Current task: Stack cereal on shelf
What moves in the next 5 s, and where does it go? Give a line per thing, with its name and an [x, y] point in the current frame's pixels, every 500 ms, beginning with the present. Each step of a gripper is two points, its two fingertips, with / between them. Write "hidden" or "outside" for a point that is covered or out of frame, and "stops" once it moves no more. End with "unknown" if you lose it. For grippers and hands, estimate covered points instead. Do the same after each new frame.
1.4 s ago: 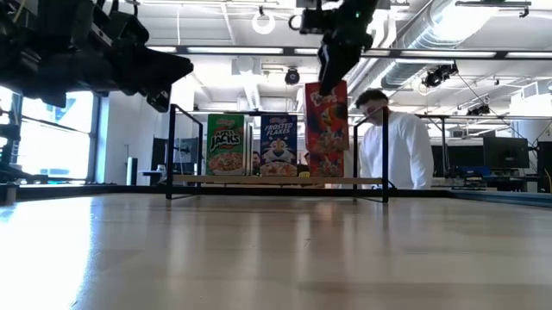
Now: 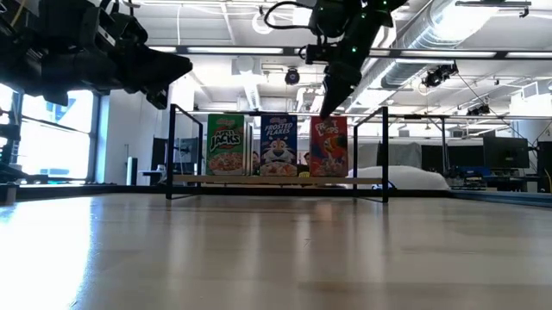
robot's left gripper: [192, 65]/[191, 63] [193, 83]/[192, 82] [183, 87]/[183, 87] [173, 74]/[173, 74] [165, 70]/[165, 70] [151, 69]/[151, 69] [150, 66]/[150, 66] [152, 86]/[152, 86] [153, 104]/[153, 104] stops
robot's right gripper: [320, 119]/[320, 118] [315, 86]/[314, 88] [322, 64]/[322, 64] [377, 54]/[377, 54] [416, 50]/[416, 50] [426, 62]/[426, 62] [422, 70]/[422, 70] [417, 94]/[417, 94] stops

